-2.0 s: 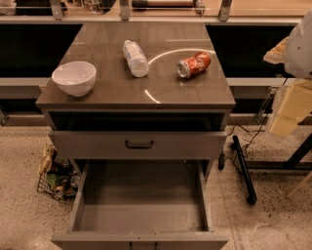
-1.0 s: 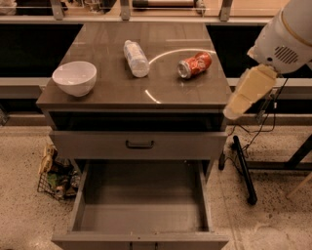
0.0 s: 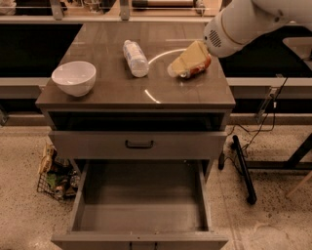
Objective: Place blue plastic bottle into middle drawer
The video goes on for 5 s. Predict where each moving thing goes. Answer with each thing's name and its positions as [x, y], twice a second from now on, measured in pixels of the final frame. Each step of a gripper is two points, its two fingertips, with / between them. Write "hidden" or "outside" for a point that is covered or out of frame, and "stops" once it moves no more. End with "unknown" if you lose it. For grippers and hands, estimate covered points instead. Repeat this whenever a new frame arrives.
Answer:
clear plastic bottle with blue label: [136, 59] [136, 59] [136, 59] [136, 59] [136, 59] [136, 59] [136, 59] [136, 59] [136, 59] [139, 58] [146, 55]
robot gripper with yellow fingers: [171, 72]/[214, 36] [164, 63]/[207, 32] [159, 60]/[203, 32] [147, 52]/[198, 31] [135, 48]/[189, 33] [124, 50]/[180, 38] [118, 58]/[170, 44] [117, 64]/[160, 51] [121, 66]/[156, 53] [129, 65]/[152, 55] [137, 62]/[156, 52]

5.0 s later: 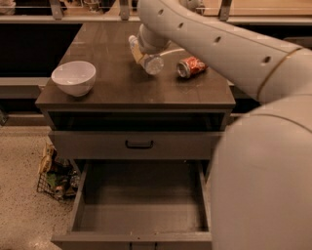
clear plastic bottle with blue label: [146, 55] [155, 53] [160, 63] [161, 75] [159, 82] [165, 95] [166, 102] [161, 115] [156, 128] [155, 152] [152, 175]
robot gripper with yellow fingers: [137, 62]/[156, 52] [145, 60]/[165, 49] [149, 71]/[170, 58] [151, 83]/[171, 68] [150, 90]/[169, 75] [158, 103]/[173, 86] [161, 110]/[174, 93] [159, 125]/[171, 105] [157, 139]/[169, 117] [157, 165]/[165, 140] [155, 189]/[159, 163]

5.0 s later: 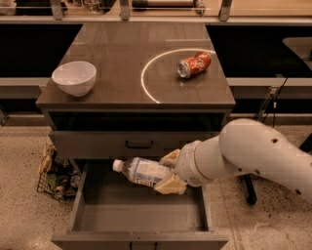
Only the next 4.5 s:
clear plastic bottle with blue label: [152, 175] [148, 189] [144, 192] [136, 196] [127, 199] [127, 201] [128, 203] [131, 198] [137, 192] [144, 186]
robot gripper with yellow fingers: [155, 189]/[159, 163] [151, 203]/[156, 177] [148, 207]/[152, 181] [140, 208]/[143, 184] [133, 209]/[133, 187] [131, 211]/[133, 190] [132, 213]/[134, 193] [134, 210]/[137, 189] [140, 208]/[144, 187] [146, 206]/[150, 184]

